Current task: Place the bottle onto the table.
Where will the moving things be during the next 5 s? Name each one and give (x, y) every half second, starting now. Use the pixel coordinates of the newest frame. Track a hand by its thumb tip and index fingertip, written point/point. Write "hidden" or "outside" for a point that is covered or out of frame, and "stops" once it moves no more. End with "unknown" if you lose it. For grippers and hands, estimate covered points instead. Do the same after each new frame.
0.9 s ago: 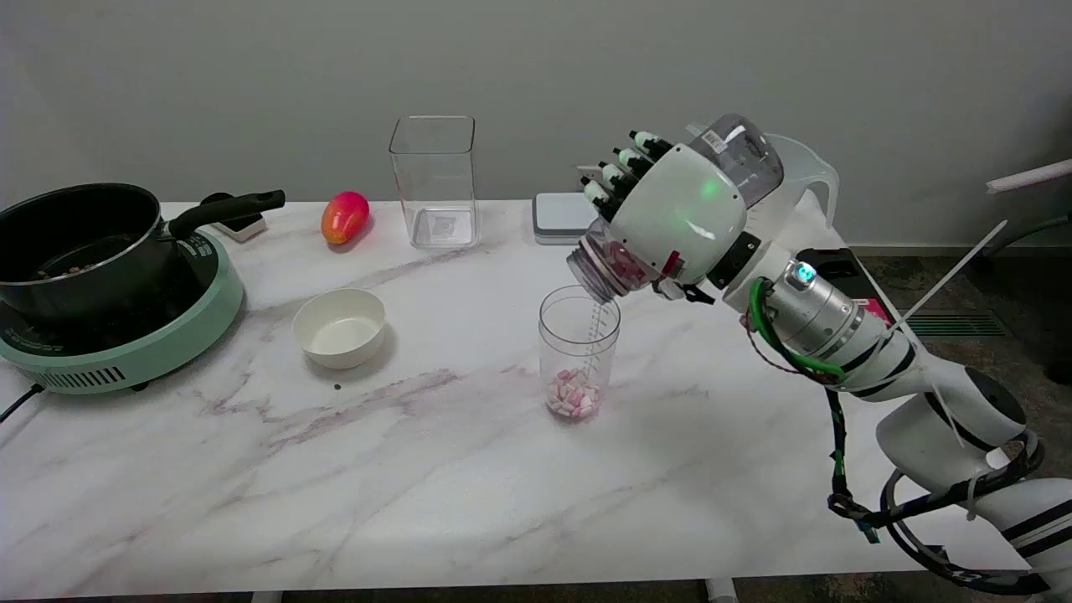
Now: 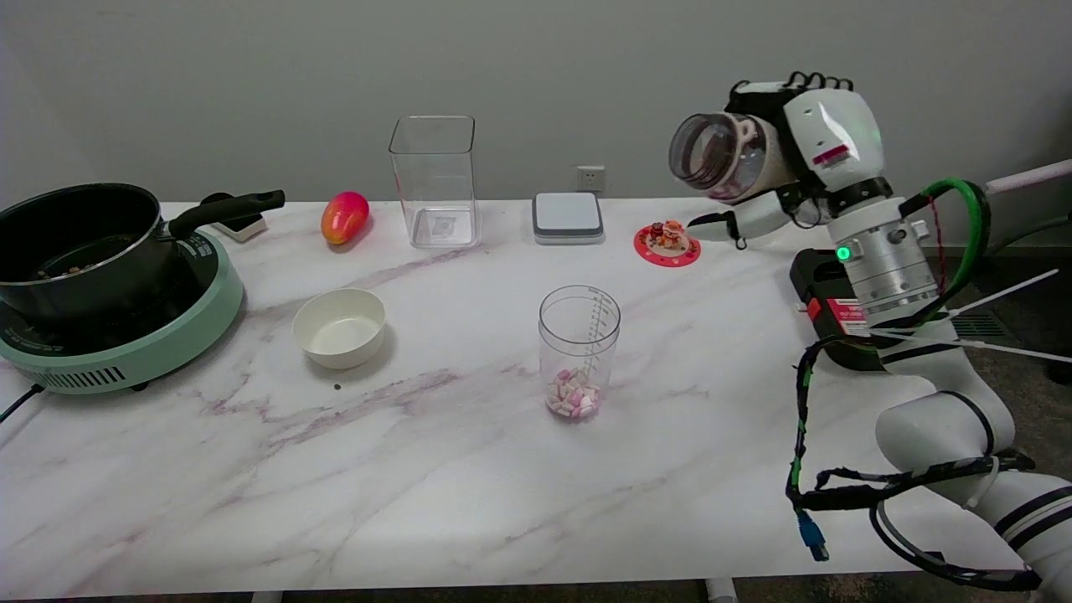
clear bottle with pink sleeve: (752, 161) (757, 189) (707, 193) (665, 205) (638, 221) (635, 230) (632, 239) (633, 249) (641, 256) stops
five-fingered robot hand: (690, 230)/(734, 109) (695, 221)/(749, 142) (658, 209)/(702, 151) (621, 216)/(657, 164) (597, 229)/(629, 181) (591, 235)/(624, 189) (586, 241)/(619, 198) (594, 259)/(616, 202) (618, 286)/(625, 189) (647, 292)/(657, 174) (667, 295)/(677, 168)

